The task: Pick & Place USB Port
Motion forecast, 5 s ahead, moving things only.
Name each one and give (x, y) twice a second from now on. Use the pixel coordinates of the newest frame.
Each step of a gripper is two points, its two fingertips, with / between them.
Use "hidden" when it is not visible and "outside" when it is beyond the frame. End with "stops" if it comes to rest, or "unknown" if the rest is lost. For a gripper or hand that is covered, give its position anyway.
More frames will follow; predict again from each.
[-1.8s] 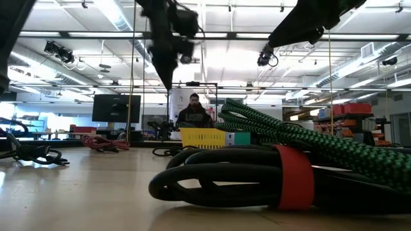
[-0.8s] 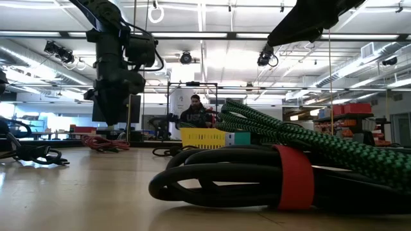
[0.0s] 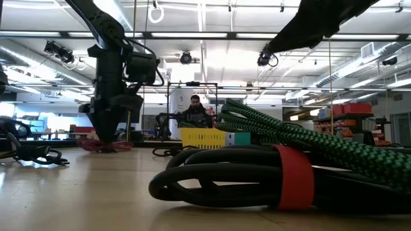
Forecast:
red coiled cable: (105, 145) (114, 144) (114, 144) (113, 144) (125, 120) (156, 89) (170, 105) (191, 117) (200, 120) (200, 123) (200, 126)
robot's left gripper: (105, 144)/(109, 144) (114, 144)/(119, 144) (111, 144)/(120, 144) (114, 144)/(115, 144) (128, 118)/(128, 118) (153, 88)/(153, 88) (168, 98)/(168, 98) (184, 109)/(184, 109) (201, 114)/(201, 114) (204, 120)/(204, 120) (202, 117)/(200, 119)
robot's right gripper: (269, 48)/(269, 52) (268, 47)/(268, 51) (268, 47)/(268, 51) (268, 47)/(268, 51) (268, 47)/(268, 51) (265, 42)/(265, 46) (264, 41)/(264, 45) (261, 44)/(262, 48) (262, 47)/(263, 51) stops

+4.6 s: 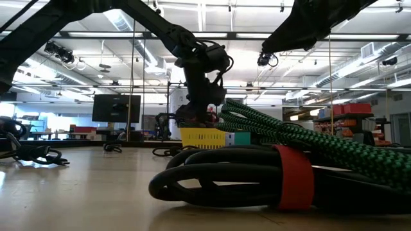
small black cable: (112, 148) (112, 148) (112, 148) (112, 148) (112, 148) (112, 148) (113, 148) (114, 148) (117, 145) (174, 99) (205, 89)
robot's left gripper: (204, 120)/(203, 121) (200, 114)/(198, 117) (165, 86)/(164, 87) (98, 100)/(94, 99) (96, 128)/(92, 129) (114, 130)/(106, 132) (121, 135)/(109, 138) (118, 149)/(105, 152) (118, 149)/(118, 149) (182, 93)/(182, 93) (209, 86)/(209, 86)
robot's right gripper: (263, 48)/(263, 52) (263, 48)/(263, 52) (264, 49)/(264, 53) (263, 48)/(263, 51) (258, 38)/(259, 43) stops

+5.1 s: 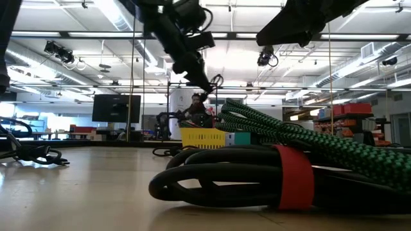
small black cable: (210, 89) (218, 98) (215, 104) (205, 124) stops
robot's left gripper: (212, 91)/(212, 91) (220, 99)/(221, 99) (218, 104)/(219, 104) (217, 104)/(218, 104) (216, 104)/(218, 104) (174, 97)/(173, 95) (118, 89)/(115, 84) (58, 101)/(44, 96) (45, 135)/(28, 137) (39, 141)/(20, 142) (34, 154)/(15, 156)

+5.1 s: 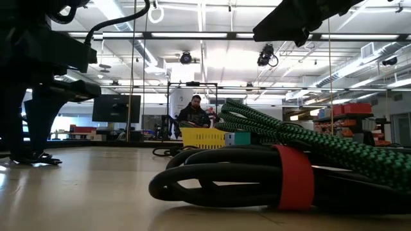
black bundled cable: (25, 155) (24, 157) (90, 132) (156, 108) (200, 96) (207, 102) (211, 115) (215, 127) stops
robot's left gripper: (34, 154)/(14, 156) (25, 172)/(8, 175) (100, 126)/(98, 127) (183, 104)/(182, 105) (210, 90)/(210, 90) (213, 99)/(214, 99) (213, 104)/(215, 104) (203, 110)/(199, 108) (182, 122)/(173, 124) (181, 143)/(169, 147) (174, 158)/(173, 158)

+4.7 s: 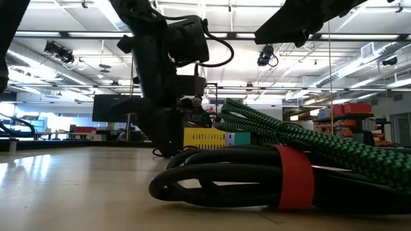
black looped cable: (177, 151) (186, 141) (202, 87) (206, 98) (211, 109) (214, 117) (220, 124) stops
green braided cable: (318, 145) (318, 145) (318, 145) (318, 145) (318, 145) (318, 145) (318, 145) (318, 145) (318, 145) (318, 145) (335, 141)
robot's left gripper: (179, 155)/(168, 160) (175, 147)/(174, 148) (197, 94)/(196, 94) (207, 94)/(207, 94) (206, 114)/(207, 114) (206, 114)/(207, 114) (205, 115)/(207, 114) (166, 111)/(166, 108) (122, 110)/(119, 106) (111, 92)/(106, 88) (107, 82)/(102, 79)
robot's right gripper: (255, 37)/(255, 42) (255, 38)/(255, 43) (255, 38)/(255, 43) (255, 37)/(255, 42) (256, 41)/(256, 46) (254, 43)/(255, 48) (254, 43)/(255, 48) (269, 38)/(266, 48) (282, 61)/(275, 77) (269, 73)/(260, 106) (255, 82)/(246, 127)

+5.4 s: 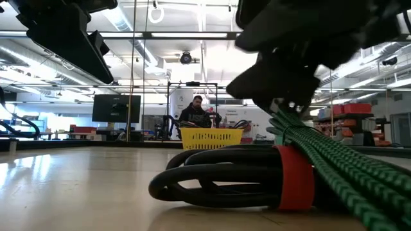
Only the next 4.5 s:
green braided cable: (340, 166) (324, 175) (302, 175) (307, 176) (294, 174) (274, 173) (264, 171) (280, 170) (286, 169) (290, 167)
thick black cable with red strap: (286, 179) (286, 179) (282, 184) (281, 182) (280, 181) (278, 180) (276, 180) stops
robot's right gripper: (238, 50)/(231, 91) (275, 134)/(273, 148) (337, 155)/(329, 169) (343, 150)/(335, 166) (250, 87)/(249, 113) (262, 89)/(260, 115) (255, 86)/(253, 114) (240, 87)/(239, 115) (235, 87)/(235, 114) (233, 100)/(233, 101)

